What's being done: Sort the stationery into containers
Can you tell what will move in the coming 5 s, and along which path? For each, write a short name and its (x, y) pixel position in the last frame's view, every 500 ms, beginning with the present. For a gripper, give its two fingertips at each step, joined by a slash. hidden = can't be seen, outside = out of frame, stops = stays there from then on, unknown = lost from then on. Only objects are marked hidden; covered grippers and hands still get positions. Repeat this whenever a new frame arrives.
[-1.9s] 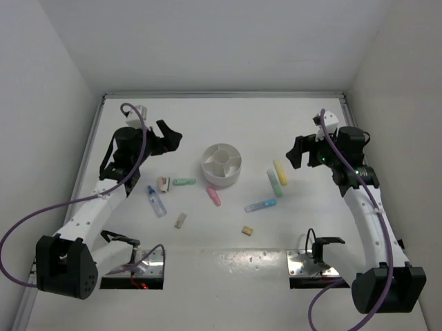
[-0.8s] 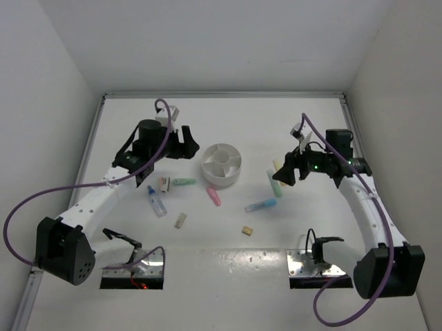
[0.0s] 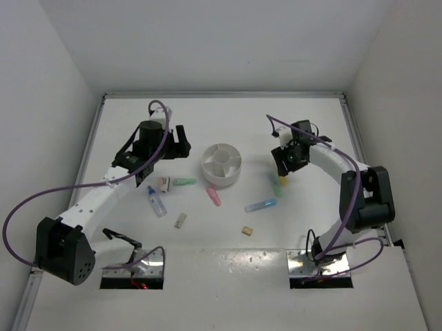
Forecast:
yellow highlighter: (280, 172) (280, 172) (280, 172) (280, 172) (274, 165) (249, 143) (237, 135) (233, 137) (232, 141) (230, 147) (228, 150)
green highlighter: (274, 183) (274, 183) (274, 183) (274, 183) (274, 183) (274, 183) (274, 183) (274, 183) (274, 183) (274, 183) (281, 189)
robot's left gripper: (170, 146)/(190, 146) (171, 146)/(190, 146) (171, 146)/(190, 146) (171, 145)/(190, 145) (171, 145)/(190, 145) (170, 145)/(190, 145) (169, 145)/(189, 145) (169, 144)/(189, 143) (168, 143)/(188, 143) (168, 143)/(188, 143) (179, 144)/(179, 144)
robot's right gripper: (279, 174)/(290, 169) (276, 166)/(286, 162) (275, 167)/(283, 163) (274, 167)/(278, 165) (268, 162)/(272, 161) (244, 128)/(246, 126) (231, 126)/(231, 124) (229, 129)/(229, 128) (227, 132)/(227, 131) (225, 134)/(225, 130) (244, 110)/(244, 110)

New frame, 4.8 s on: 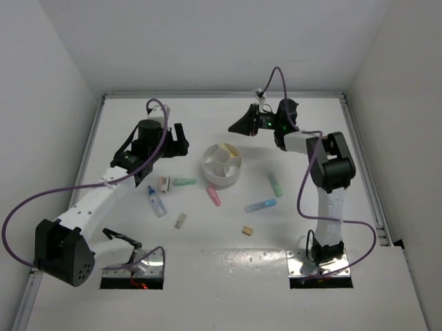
green highlighter: (274, 183) (288, 195) (304, 208) (318, 217) hidden hidden (345, 229) stops
robot's left gripper: (168, 143)/(188, 143) (170, 145)/(189, 145) (170, 145)/(189, 145) (171, 145)/(190, 145) (171, 145)/(190, 145) (171, 145)/(190, 145) (173, 145)/(192, 146) (187, 146)/(202, 149) stops
robot's right gripper: (229, 128)/(229, 128) (266, 159)/(274, 155) (275, 180)/(284, 174) (273, 174)/(282, 167) (276, 167)/(286, 159) (281, 166)/(291, 158) (309, 176)/(321, 169) (330, 194)/(331, 193) (336, 212)/(348, 207) (344, 224)/(346, 223) (354, 227)/(354, 227)

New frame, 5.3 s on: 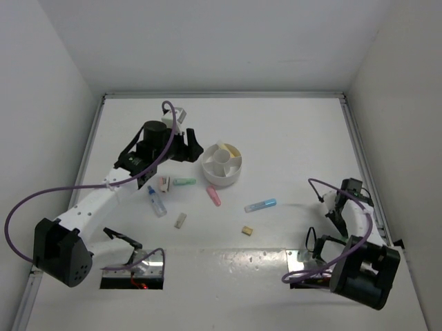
green highlighter: (345, 229) hidden (337, 221) (332, 215) (329, 214) (329, 214) (329, 214) (330, 214) (322, 197) (287, 135) (237, 129)
robot's right gripper: (350, 238)/(350, 238) (344, 240)/(345, 240) (343, 229)/(344, 229) (328, 195)/(329, 195) (330, 183)/(333, 181) (323, 198)/(334, 195) (323, 207)/(335, 203) (326, 209)/(330, 208) (320, 194)/(323, 193) (277, 132)/(278, 131) (234, 129)/(233, 127)

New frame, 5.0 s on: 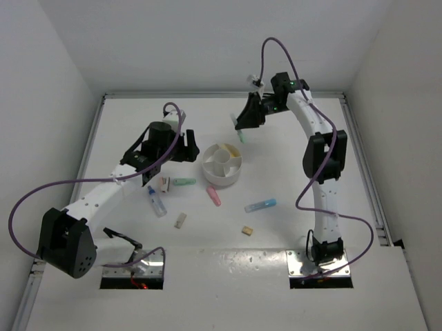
green highlighter: (238, 128) (228, 134) (226, 136) (226, 140) (227, 143) stops
robot's right gripper: (235, 128)/(234, 126) (224, 130)/(225, 128) (221, 134)/(222, 132) (218, 136)/(219, 133) (220, 143)/(222, 136) (237, 133)/(237, 132) (265, 211)/(265, 196) (263, 215)/(259, 196) (257, 211)/(253, 196) (255, 210)/(252, 202) (251, 204)/(250, 199)

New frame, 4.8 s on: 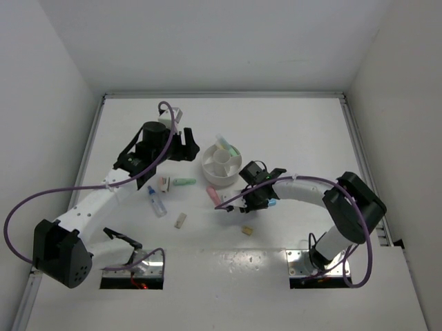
blue highlighter: (260, 205) hidden (232, 129) (230, 133) (229, 138) (232, 144) (233, 148) stops
robot's left gripper: (181, 145)/(199, 148) (181, 145)/(199, 148) (181, 145)/(199, 148) (181, 145)/(198, 147) (181, 145)/(198, 147) (180, 147)/(198, 149) (180, 147)/(198, 149) (180, 147)/(197, 149) (176, 156)/(193, 154) (166, 174)/(176, 163) (183, 182)/(189, 167)
robot's right gripper: (254, 208)/(253, 203) (231, 155)/(232, 150) (225, 126)/(228, 123) (223, 125)/(226, 122) (225, 134)/(228, 132) (229, 143)/(231, 141) (229, 144)/(233, 138) (234, 136)/(235, 135) (247, 146)/(257, 130) (255, 156)/(256, 155) (256, 158)/(257, 156)

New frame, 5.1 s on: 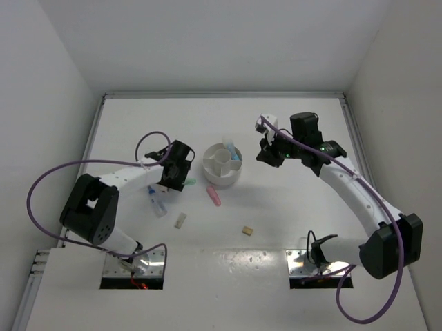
small mint-green cutter: (184, 181) (184, 181) (184, 181) (185, 181) (185, 173) (189, 148) (199, 138) (208, 134) (211, 143) (212, 144) (213, 146)
robot's left gripper: (183, 184)/(188, 170) (180, 185)/(184, 171) (175, 188)/(178, 176) (174, 186)/(177, 178) (175, 182)/(176, 178) (176, 133)/(179, 129) (202, 124)/(207, 124) (206, 118)/(211, 119) (209, 132)/(214, 132) stops

